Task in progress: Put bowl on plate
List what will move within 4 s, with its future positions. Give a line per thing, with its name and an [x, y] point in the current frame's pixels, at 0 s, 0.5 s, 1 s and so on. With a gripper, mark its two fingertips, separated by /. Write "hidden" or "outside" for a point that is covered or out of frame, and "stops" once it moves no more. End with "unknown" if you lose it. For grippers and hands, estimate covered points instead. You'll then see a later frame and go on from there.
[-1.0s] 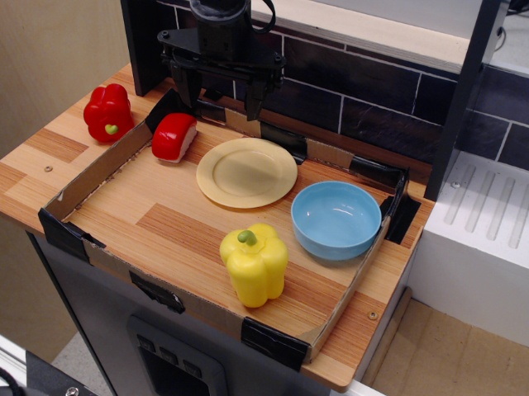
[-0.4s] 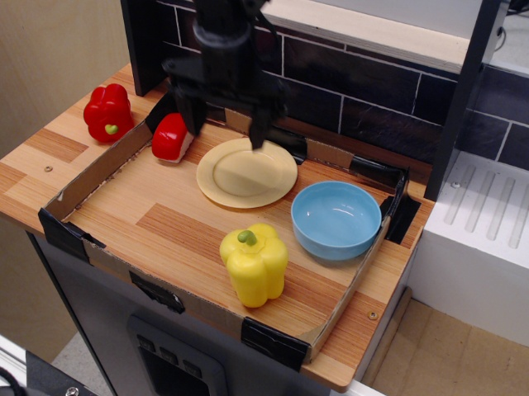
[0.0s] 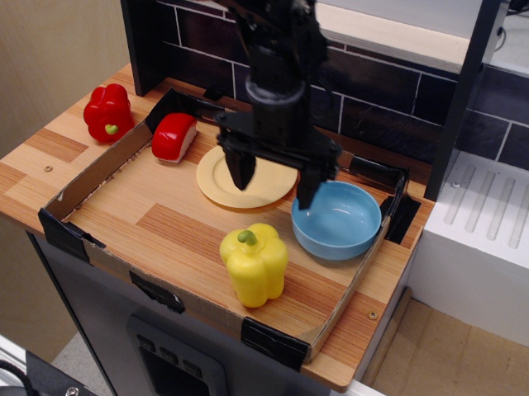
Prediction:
light blue bowl: [336, 220] [336, 220] [338, 221] [328, 208] [277, 139] [250, 143] [241, 156] stops
black robot gripper: [241, 189]/[303, 208] [267, 207]/[322, 225] [284, 224]/[318, 234] [277, 209]/[291, 212] [229, 146]/[243, 148] [204, 150]/[218, 151] [196, 163]/[210, 163] [171, 141]/[211, 145] [176, 114]/[243, 120]

